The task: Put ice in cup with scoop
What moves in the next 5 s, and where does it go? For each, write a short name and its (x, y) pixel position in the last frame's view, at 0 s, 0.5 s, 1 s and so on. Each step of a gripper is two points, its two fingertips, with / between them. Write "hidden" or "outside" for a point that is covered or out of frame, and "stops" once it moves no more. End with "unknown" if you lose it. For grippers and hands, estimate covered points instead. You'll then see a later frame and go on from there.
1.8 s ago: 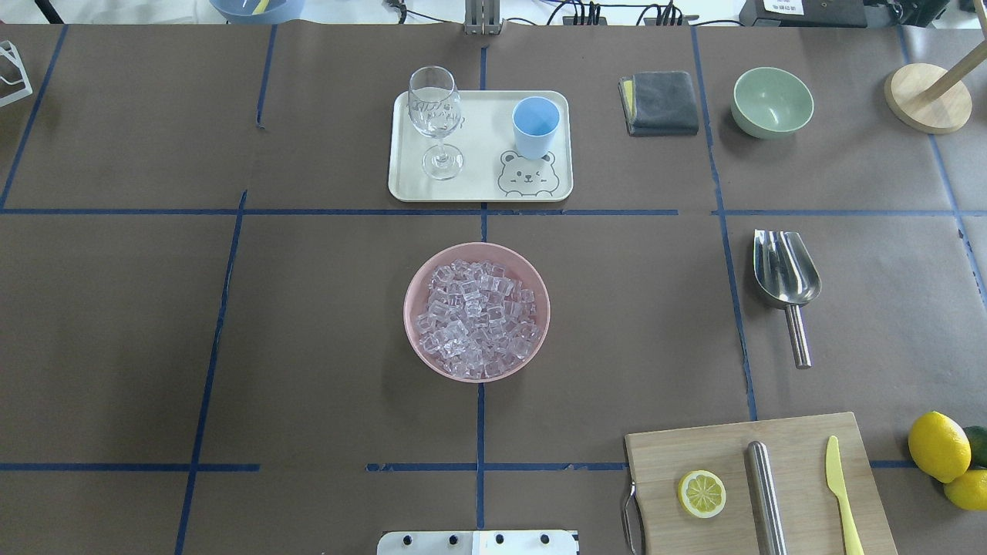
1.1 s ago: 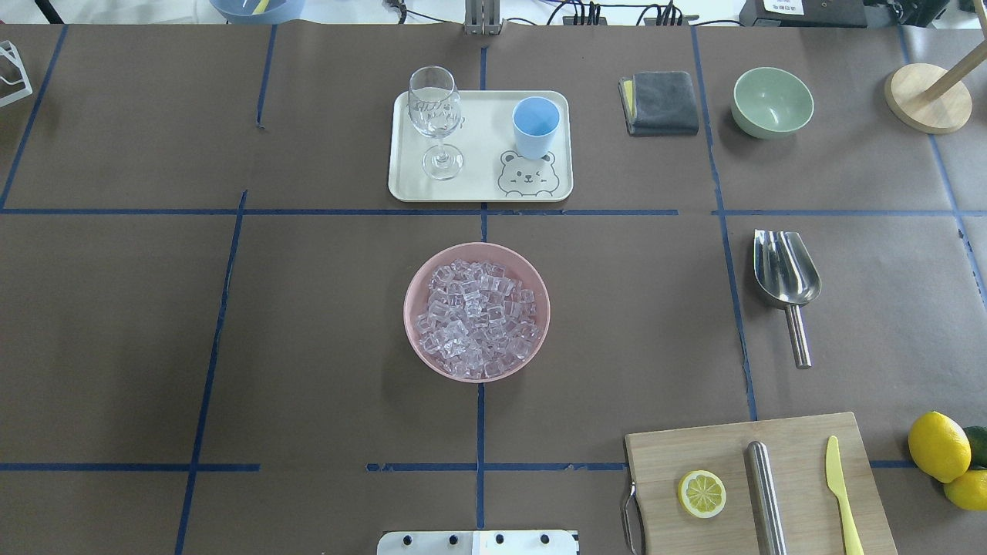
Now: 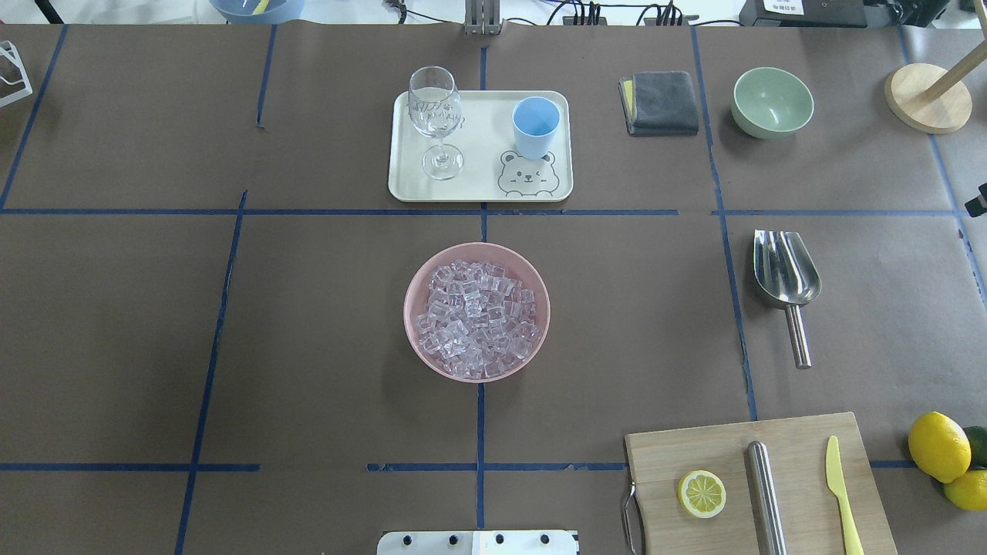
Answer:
robot's left gripper: outside outside outside (118, 172)/(147, 202) (121, 193)/(153, 226) (156, 205)/(186, 236) (293, 236)/(323, 267) (340, 251)/(373, 284) (358, 275)/(378, 324) (378, 290)/(378, 346) (394, 284)/(396, 338)
robot's right gripper: (968, 212)/outside (939, 206)/outside (932, 202)/outside (901, 213)/(955, 203) (873, 220)/(927, 213) (839, 237)/(895, 233) (808, 268)/(871, 269) (791, 285)/(856, 287) (796, 296)/(860, 298) (797, 308)/(860, 307) (799, 315)/(862, 314)

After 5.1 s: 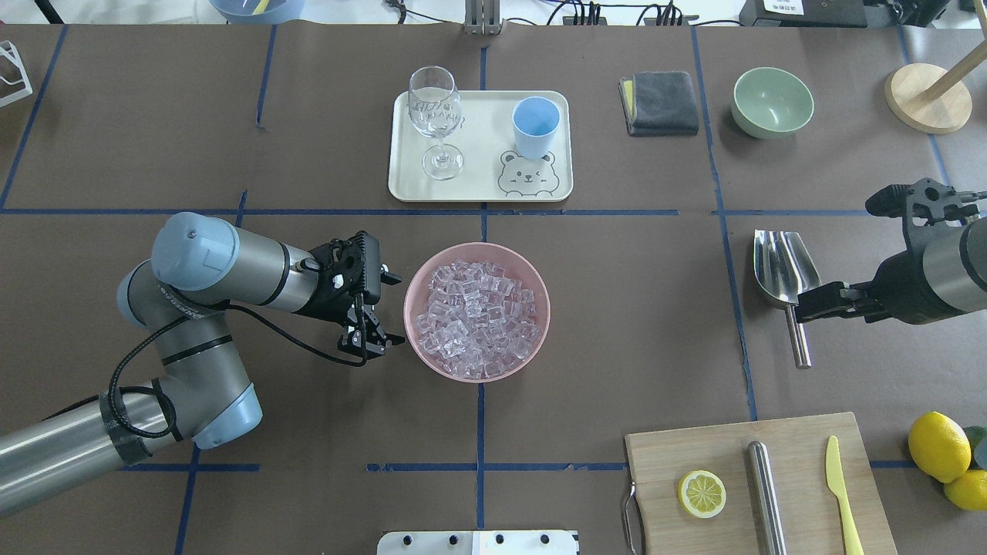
metal ice scoop: (788, 285) (788, 285) (788, 285) (788, 285) (792, 287) (783, 269) (762, 251) (684, 251) (606, 251) (573, 255) (561, 262)
robot's right gripper: (797, 316)/(860, 316) (787, 326)/(851, 328) (768, 331)/(828, 334) (763, 332)/(820, 335) (777, 337)/(806, 339) (781, 335)/(794, 336) (775, 315)/(789, 312) (701, 317)/(713, 310) (632, 310)/(644, 299) (626, 302)/(635, 288) (625, 278)/(632, 262)

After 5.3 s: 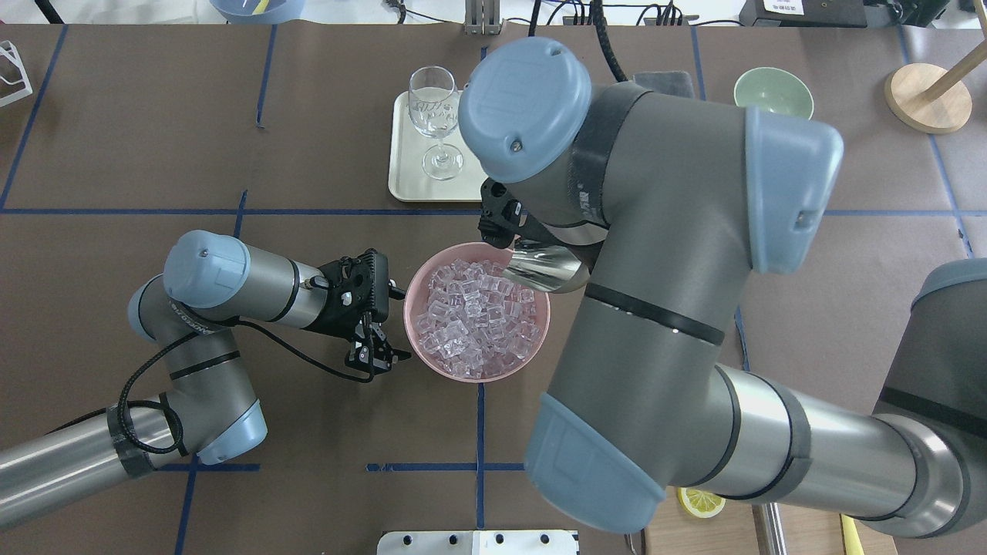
metal ice scoop: (555, 265) (560, 282) (561, 288) (553, 292) (544, 296) (538, 301) (540, 305) hidden (542, 321) stops
pink bowl of ice: (477, 311) (477, 311) (477, 311) (478, 311) (478, 311) (477, 311) (480, 314) (485, 318) (489, 320) stops
robot's right gripper: (633, 278)/(638, 261) (627, 283)/(628, 264) (625, 284)/(625, 266) (618, 289)/(617, 271) (602, 297)/(601, 280) (593, 302)/(592, 285) (608, 309)/(606, 293) (614, 315)/(612, 299) stops

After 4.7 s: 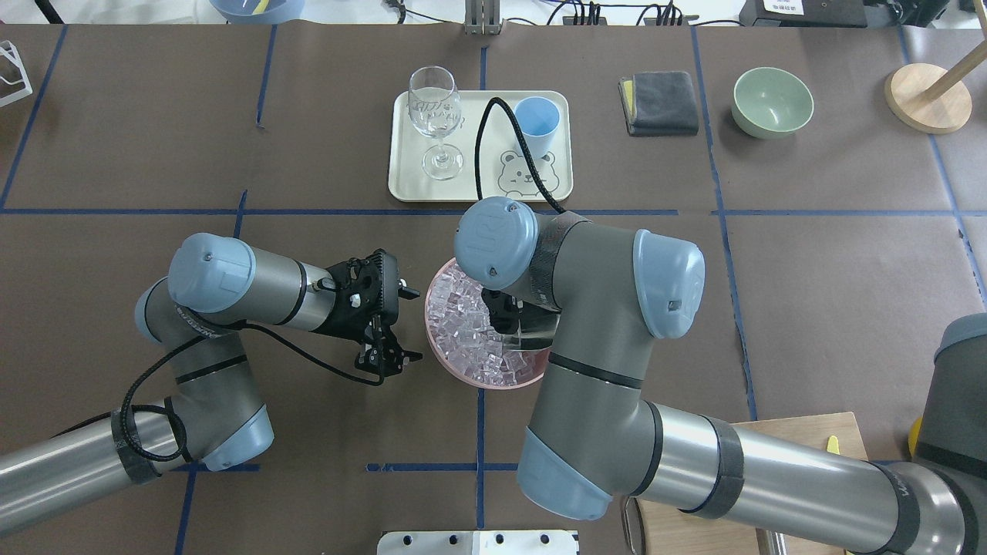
metal ice scoop: (544, 322) (542, 321) (539, 320) (533, 318) (525, 314) (526, 311) (526, 309) (530, 296) (538, 274) (560, 227) (589, 187)
robot's left gripper: (414, 301)/(416, 358) (414, 300)/(415, 357) (414, 300)/(415, 356) (412, 298)/(414, 355) (412, 297)/(414, 353) (412, 294)/(414, 351) (412, 293)/(415, 350) (413, 293)/(416, 351) (412, 291)/(415, 348) (406, 288)/(409, 345) (372, 269)/(375, 326)
robot's right gripper: (618, 316)/(616, 302) (611, 319)/(609, 305) (607, 320)/(605, 306) (595, 320)/(593, 306) (594, 316)/(592, 302) (594, 317)/(592, 303) (593, 318)/(591, 304) (599, 310)/(598, 296) (607, 296)/(606, 282) (624, 264)/(627, 250) (643, 240)/(650, 228)

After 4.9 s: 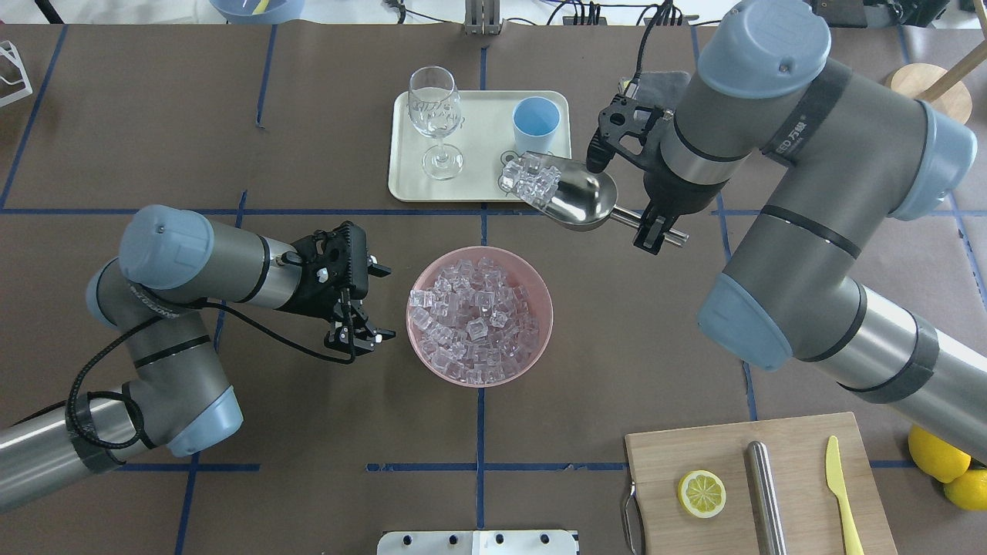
metal ice scoop: (583, 194) (605, 168) (602, 156) (595, 146) (589, 136) (581, 126) hidden hidden hidden (659, 129) (762, 172)
robot's left gripper: (385, 277)/(388, 335) (332, 239)/(336, 296) (292, 227)/(298, 285) (290, 227)/(296, 285) (291, 227)/(297, 285) (288, 229)/(295, 286) (288, 228)/(294, 286) (287, 228)/(293, 285) (288, 228)/(294, 286) (277, 215)/(285, 272) (230, 182)/(238, 241)
robot's right gripper: (640, 243)/(646, 231) (651, 227)/(661, 216) (629, 206)/(640, 197) (620, 198)/(631, 190) (615, 192)/(627, 184) (614, 180)/(626, 172) (623, 166)/(635, 158) (626, 159)/(638, 151) (629, 157)/(641, 149) (695, 181)/(708, 174) (774, 234)/(788, 232)

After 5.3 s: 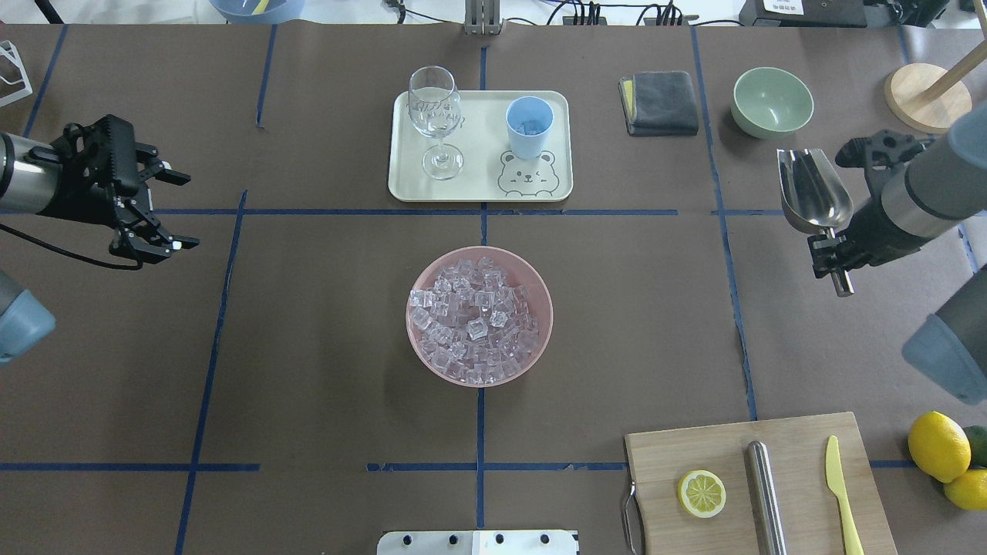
metal ice scoop: (817, 207) (805, 230) (792, 254) (780, 278) stops
robot's left gripper: (188, 186)/(195, 244) (115, 188)/(127, 244) (84, 187)/(102, 237) outside/(25, 214) outside outside outside outside outside stops
robot's right gripper: (813, 271)/(828, 270) (792, 329)/(806, 329) (770, 338)/(802, 337) (799, 283)/(859, 289) (898, 215)/(963, 226) (942, 204)/outside (946, 216)/outside (951, 231)/outside (971, 228)/outside outside outside

